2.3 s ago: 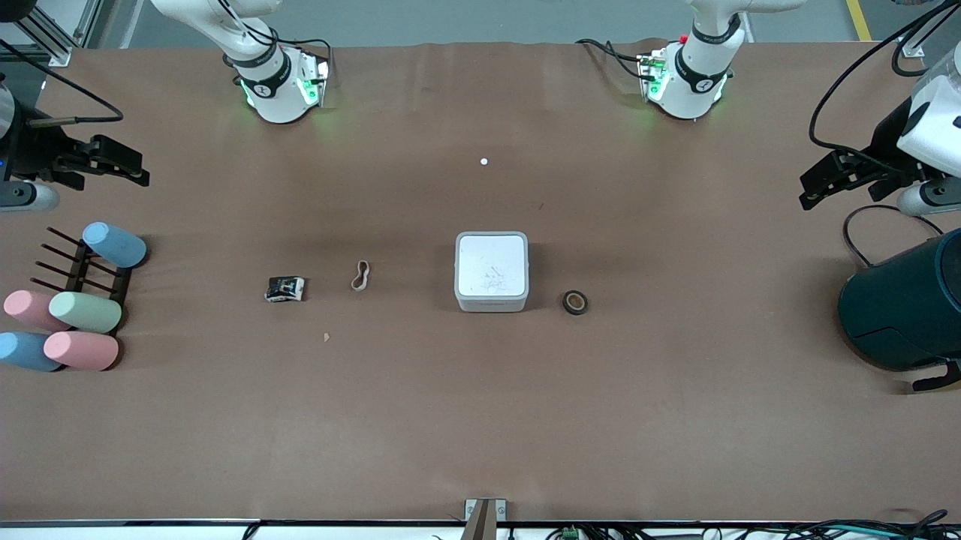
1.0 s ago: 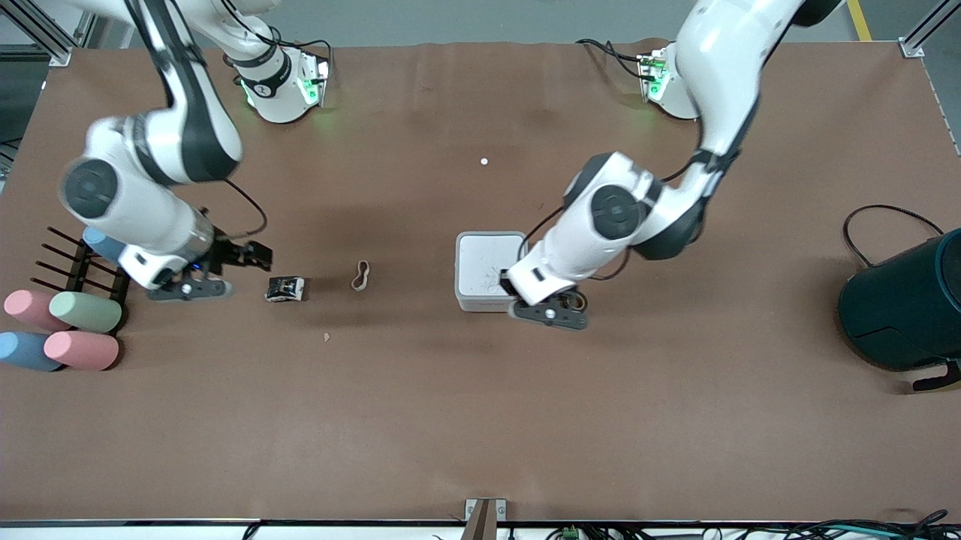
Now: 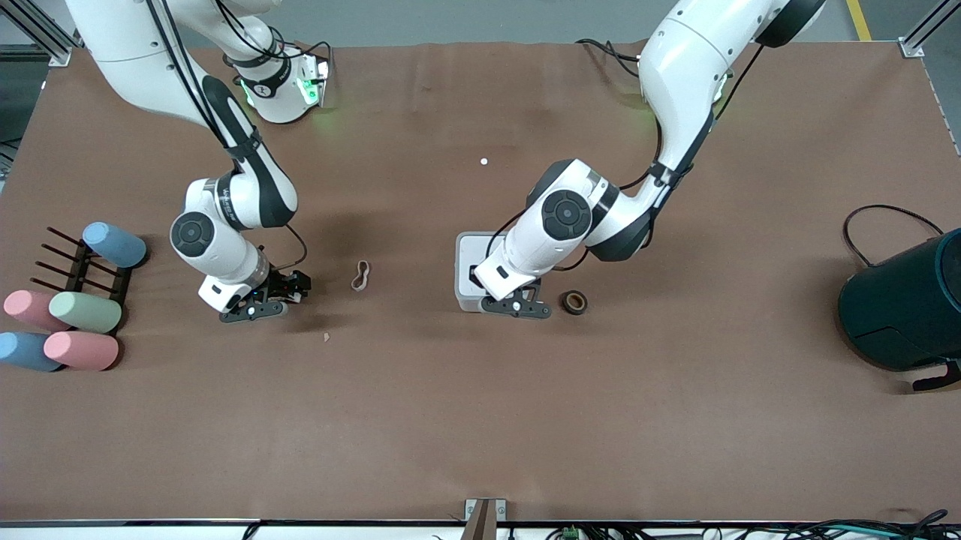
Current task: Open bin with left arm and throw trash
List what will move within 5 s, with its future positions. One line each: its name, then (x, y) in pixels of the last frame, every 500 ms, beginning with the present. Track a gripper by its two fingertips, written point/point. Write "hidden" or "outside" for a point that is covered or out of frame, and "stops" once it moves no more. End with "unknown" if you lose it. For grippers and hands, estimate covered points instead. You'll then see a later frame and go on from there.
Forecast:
crumpled black wrapper: (285, 288) (285, 288) (296, 286) (386, 280) (481, 268) (489, 264) (479, 267) stops
robot's left gripper: (487, 291)/(488, 291) (544, 293)/(545, 293) (582, 310)/(603, 314) (562, 300)/(601, 308) (553, 299)/(591, 305) (556, 299)/(586, 305) (563, 304)/(584, 308) (552, 301)/(575, 303) (518, 284)/(540, 284) (499, 274)/(522, 274) (493, 282)/(537, 280)
robot's right gripper: (265, 300)/(303, 293) (266, 292)/(301, 286) (274, 291)/(295, 290) (376, 283)/(399, 286) (465, 274)/(487, 276) (469, 258)/(490, 259) (454, 258)/(492, 261) (448, 259)/(488, 263) (421, 256)/(464, 262) (344, 275)/(385, 281) (323, 291)/(360, 296)

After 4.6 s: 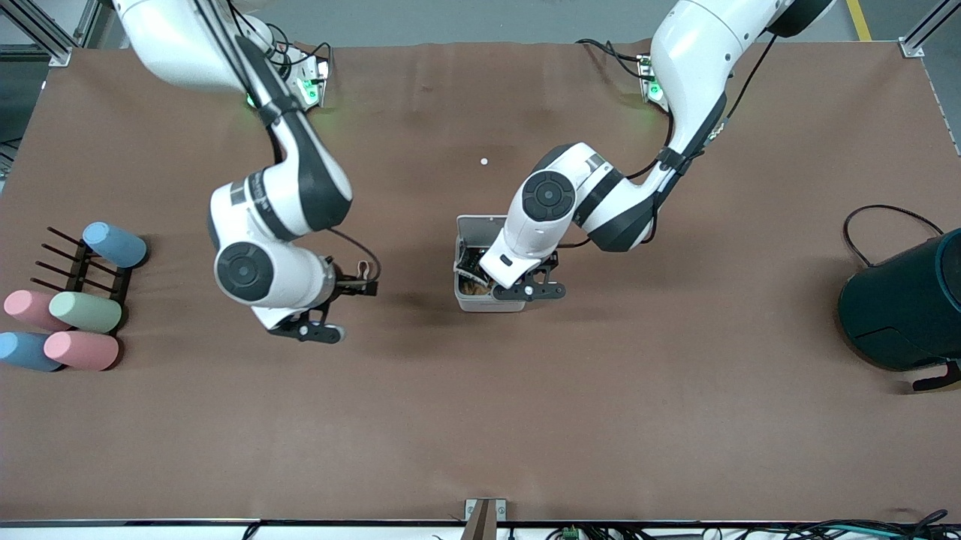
beige rubber band: (360, 274) (360, 274) (360, 274) (360, 274) (360, 274) (386, 269) (449, 252) (479, 250) (482, 255) hidden hidden
robot's left gripper: (497, 275)/(525, 274) (502, 288)/(547, 285) (609, 291)/(662, 281) (763, 235)/(828, 233) (809, 204)/(875, 200) (813, 204)/(877, 200) (813, 204)/(878, 200) (815, 206)/(879, 202) (813, 210)/(877, 206) stops
robot's right gripper: (329, 282)/(369, 287) (324, 290)/(362, 294) (330, 287)/(364, 290) (343, 286)/(367, 288) (354, 287)/(358, 287) (365, 289)/(369, 290) (449, 261)/(452, 262) (464, 260)/(467, 261) (466, 262)/(471, 264) (452, 257)/(486, 266) (445, 248)/(482, 258)

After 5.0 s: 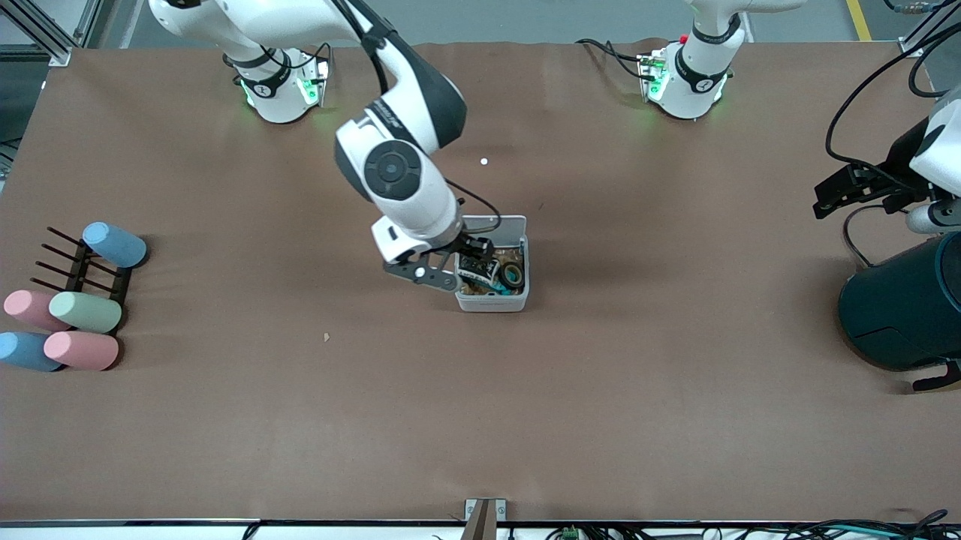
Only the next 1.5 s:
robot's right gripper: (443, 249)/(480, 259) (294, 230)/(337, 241) (127, 178)/(180, 175) (67, 158)/(130, 150)

